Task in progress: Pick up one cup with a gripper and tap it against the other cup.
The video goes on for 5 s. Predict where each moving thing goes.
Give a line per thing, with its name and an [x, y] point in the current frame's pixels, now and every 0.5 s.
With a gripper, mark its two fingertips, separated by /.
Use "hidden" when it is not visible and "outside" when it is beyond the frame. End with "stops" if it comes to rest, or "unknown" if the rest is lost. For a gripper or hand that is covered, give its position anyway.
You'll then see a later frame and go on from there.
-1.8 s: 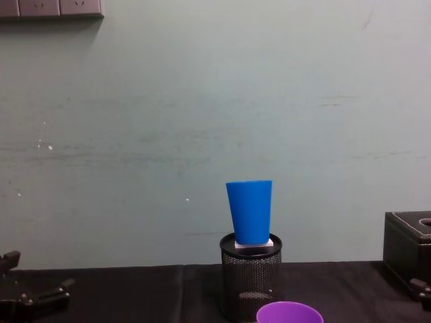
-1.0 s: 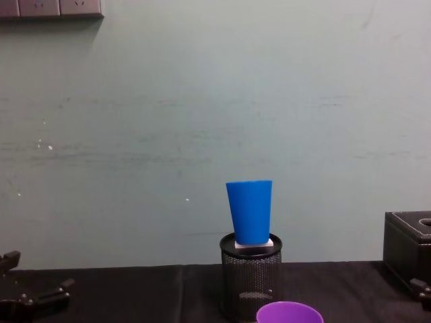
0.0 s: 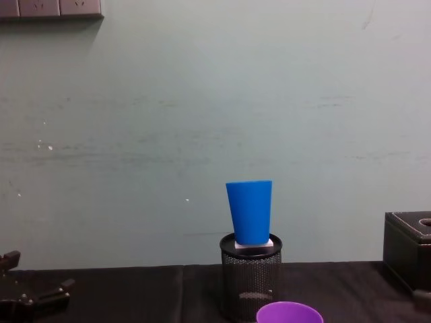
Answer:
purple plastic cup: [289, 322] [289, 322] [289, 322] [289, 322] [290, 322] [290, 322] [290, 291] [290, 259] [289, 245] stops
robot's right gripper: outside/[415, 299] outside/[352, 322] outside/[311, 310] outside/[299, 309] outside/[299, 312] outside/[293, 314] [264, 308]/[296, 283] [256, 236]/[289, 217] [257, 229]/[290, 209] stops

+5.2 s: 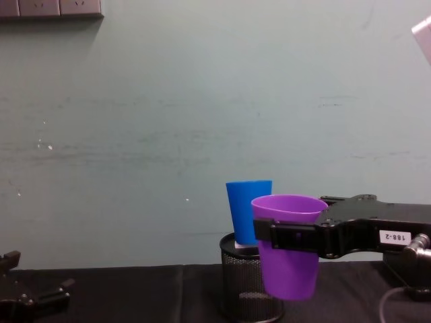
purple plastic cup: [290, 245] [290, 245] [290, 245] [290, 245] [290, 245] [290, 245] [290, 245] [292, 244] [276, 232] [262, 220] [259, 212]
robot's right gripper: [257, 229]/[290, 210] [257, 229]/[290, 210] [257, 229]/[290, 210] [257, 229]/[290, 210] [257, 229]/[290, 210] [257, 229]/[290, 210] [257, 229]/[290, 210] [262, 226]/[293, 210] [244, 213]/[275, 201] [236, 205]/[269, 194] [232, 196]/[264, 186]

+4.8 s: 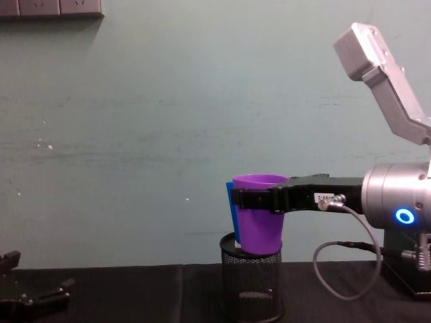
purple plastic cup: [260, 213] [258, 210] [259, 209] [261, 208] [263, 205] [262, 203] stops
robot's right gripper: [234, 197]/[267, 187] [232, 195]/[264, 185] [233, 193]/[266, 184] [238, 194]/[271, 186] [239, 189]/[272, 181] [239, 186]/[272, 179] stops

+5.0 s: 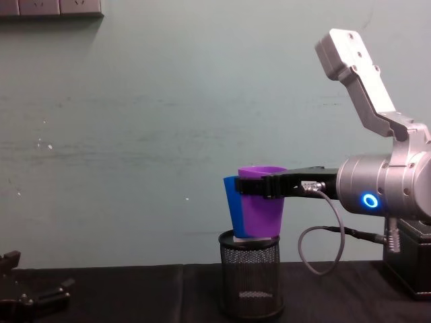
purple plastic cup: [262, 201] [262, 201] [262, 201] [262, 201] [262, 201] [262, 201] [262, 201] [262, 201] [262, 201] [265, 201] [282, 220]
robot's right gripper: [238, 185]/[271, 178] [238, 185]/[271, 178] [238, 185]/[271, 178] [238, 185]/[271, 178] [238, 185]/[271, 178] [238, 185]/[271, 178] [238, 185]/[271, 178] [238, 185]/[271, 178] [238, 185]/[271, 178] [240, 184]/[273, 177] [259, 195]/[294, 186]

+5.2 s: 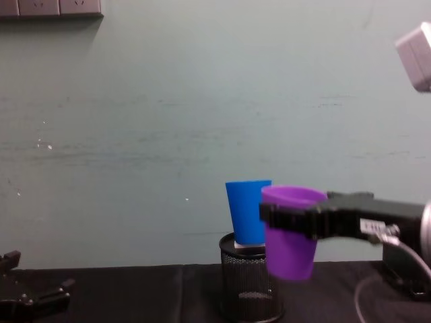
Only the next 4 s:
purple plastic cup: [292, 231] [295, 289] [299, 322] stops
robot's right gripper: [263, 213]/[298, 202] [263, 291]/[300, 268] outside/[307, 301] outside/[307, 305] outside/[314, 301] [267, 294]/[318, 266] [341, 230]/[399, 219] [380, 273]/outside [380, 270]/outside

